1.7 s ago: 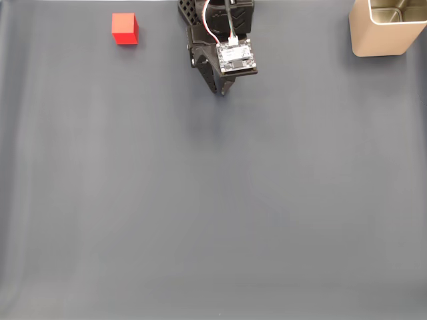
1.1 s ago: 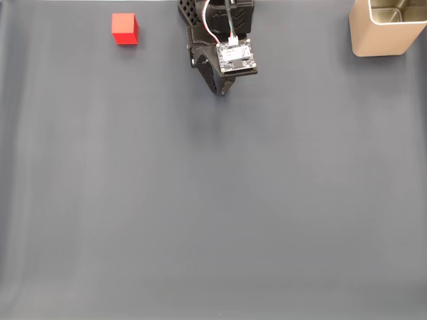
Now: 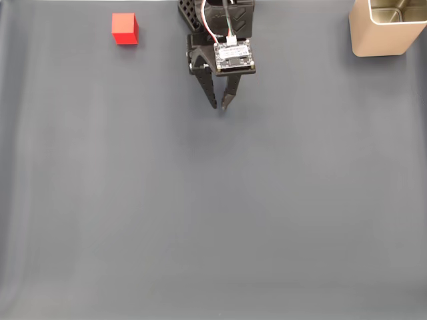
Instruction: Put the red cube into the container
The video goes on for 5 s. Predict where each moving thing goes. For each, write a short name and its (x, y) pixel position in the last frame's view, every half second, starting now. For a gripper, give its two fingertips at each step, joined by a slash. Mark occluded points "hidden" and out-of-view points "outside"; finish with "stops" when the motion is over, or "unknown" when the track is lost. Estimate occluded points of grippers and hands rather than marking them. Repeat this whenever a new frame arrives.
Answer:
red cube: (125, 29) hidden hidden (125, 29) (125, 29) (125, 29) (125, 29) (125, 28) (124, 26) (127, 44) (164, 84)
black robot gripper: (216, 108)/(223, 109) (172, 86)/(180, 91) (134, 46)/(138, 61) (121, 4)/(121, 34) (128, 5)/(131, 43) (130, 15)/(135, 51) (131, 23)/(137, 57) (129, 23)/(131, 50) (127, 22)/(126, 44) (127, 42)/(132, 61) (156, 88)/(178, 98)

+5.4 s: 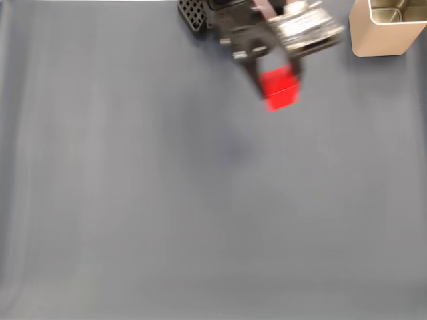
red cube: (280, 88) (364, 25) (387, 1) hidden hidden (403, 5) (392, 16) (382, 27) hidden hidden hidden
black robot gripper: (264, 99)/(298, 86) (360, 39)/(374, 19) (389, 3)/(397, 0) outside outside outside outside outside outside outside (358, 67)/(367, 61)

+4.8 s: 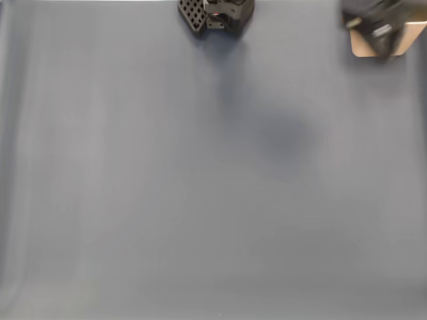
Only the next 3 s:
black robot gripper: (383, 62)/(392, 55) (321, 75)/(329, 72) (260, 89)/(267, 88) (211, 98)/(218, 100) (216, 91)/(222, 93) stops

